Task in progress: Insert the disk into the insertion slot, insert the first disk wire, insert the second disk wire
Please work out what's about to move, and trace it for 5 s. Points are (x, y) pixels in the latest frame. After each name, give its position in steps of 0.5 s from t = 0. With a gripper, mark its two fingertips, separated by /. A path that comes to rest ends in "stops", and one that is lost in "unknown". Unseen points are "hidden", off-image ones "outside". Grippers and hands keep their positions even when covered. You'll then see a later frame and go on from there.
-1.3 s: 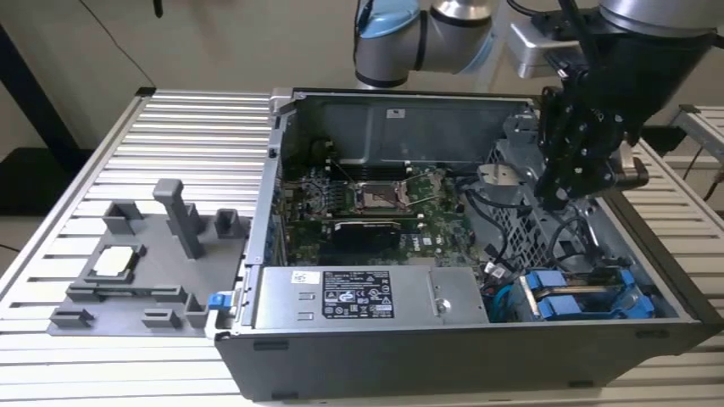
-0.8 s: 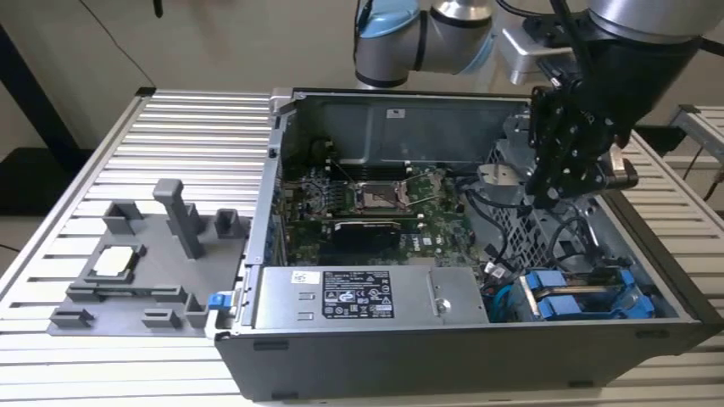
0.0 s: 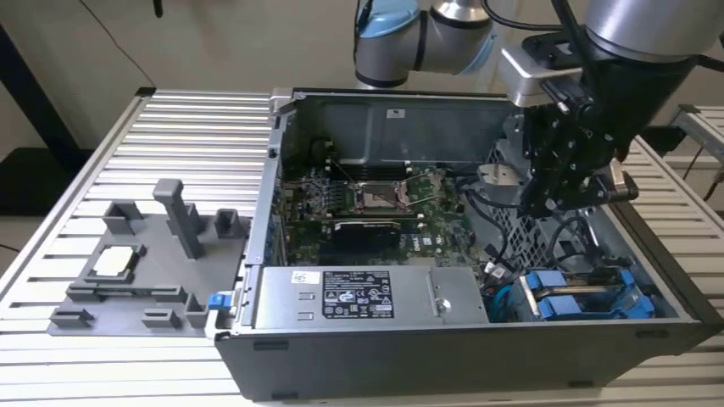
gripper: (531, 202)/(539, 215) (520, 206)/(527, 218) (517, 201)/(525, 214) (517, 201)/(525, 214) (517, 201)/(524, 214) (515, 202)/(522, 213) (517, 204)/(520, 210) (517, 204)/(520, 210) (517, 204)/(521, 211) (517, 203)/(525, 215) (517, 203)/(524, 215)

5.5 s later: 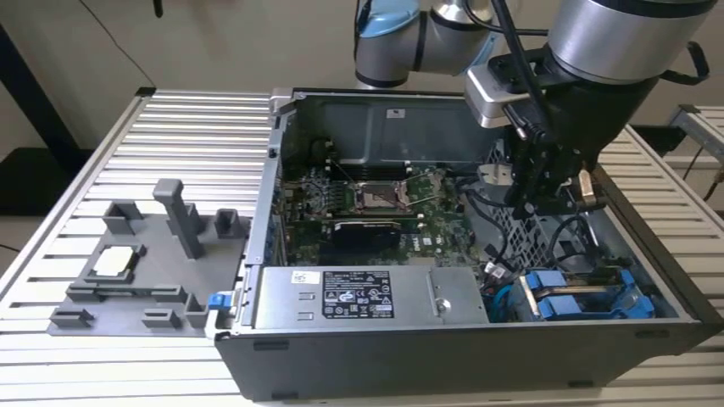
black disk cable: (489, 213) (489, 213) (489, 213) (489, 213) (489, 213) (489, 213) (496, 217) (503, 222) (506, 224) (517, 230) (525, 232)
gripper: (514, 203)/(521, 215) (514, 203)/(521, 215) (514, 203)/(521, 215) (516, 207)/(519, 212) (516, 207)/(518, 211) (517, 207)/(519, 212) (525, 216)/(528, 220) (533, 226)/(535, 230) (540, 236)/(543, 240) (549, 244)/(552, 250) (561, 250)/(564, 255)

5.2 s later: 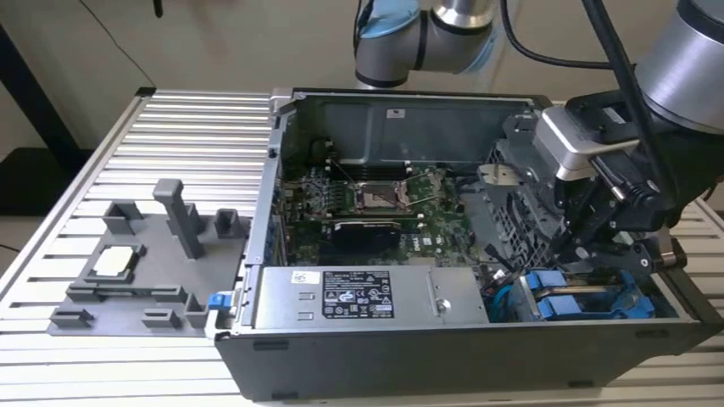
black disk cable: (528, 233) (534, 233) (533, 231) (522, 226) (511, 222) (501, 217) (490, 213) stops
gripper: (566, 252)/(570, 257) (575, 257)/(578, 263) (577, 264)/(581, 269) (575, 268)/(578, 273) (575, 267)/(578, 272) (576, 259)/(580, 264) (575, 252)/(579, 257) (560, 237)/(563, 242) (542, 223)/(545, 228) (536, 215)/(538, 220) (533, 212)/(536, 217)

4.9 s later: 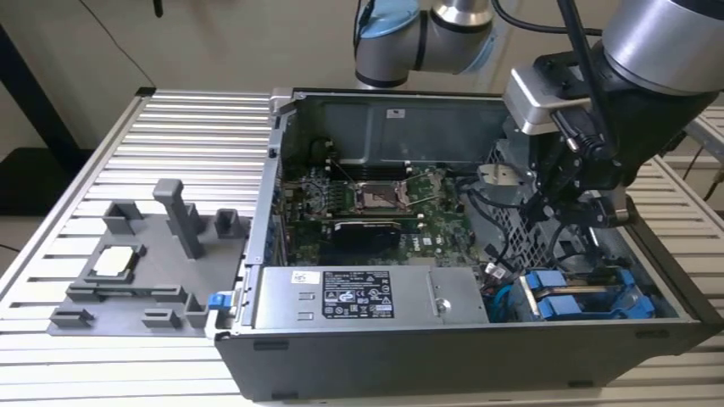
black disk cable: (490, 213) (490, 213) (490, 213) (490, 213) (490, 213) (490, 213) (492, 213) (494, 214) (496, 214) (499, 215) (506, 219)
gripper: (534, 212)/(537, 217) (528, 210)/(533, 218) (523, 198)/(535, 221) (519, 193)/(533, 218) (515, 195)/(528, 219) (514, 195)/(527, 218) (517, 200)/(524, 213) (519, 204)/(522, 209) (522, 206)/(524, 211) (530, 214)/(532, 218) (538, 223)/(541, 228)

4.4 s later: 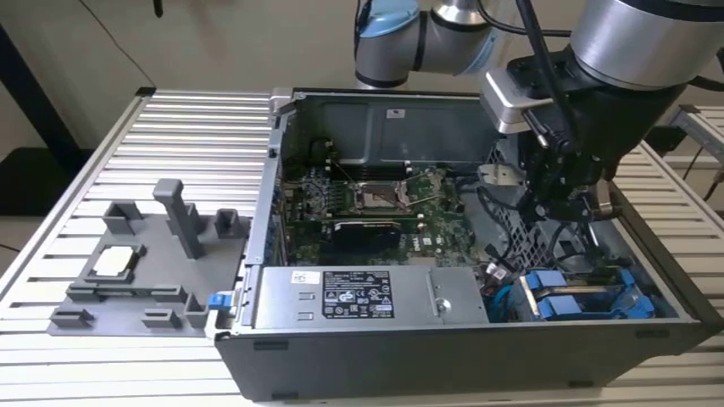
black disk cable: (498, 215) (505, 218) (512, 221) (519, 224) (525, 227) (530, 228) (535, 230) (539, 231) (544, 234) stops
gripper: (528, 212)/(531, 217) (537, 221)/(540, 226) (545, 230)/(548, 235) (555, 236)/(558, 242) (566, 242)/(569, 247) (573, 245)/(577, 251) (574, 248)/(577, 253) (579, 251)/(582, 256) (588, 260)/(592, 266) (591, 266)/(595, 272) (590, 266)/(593, 272)

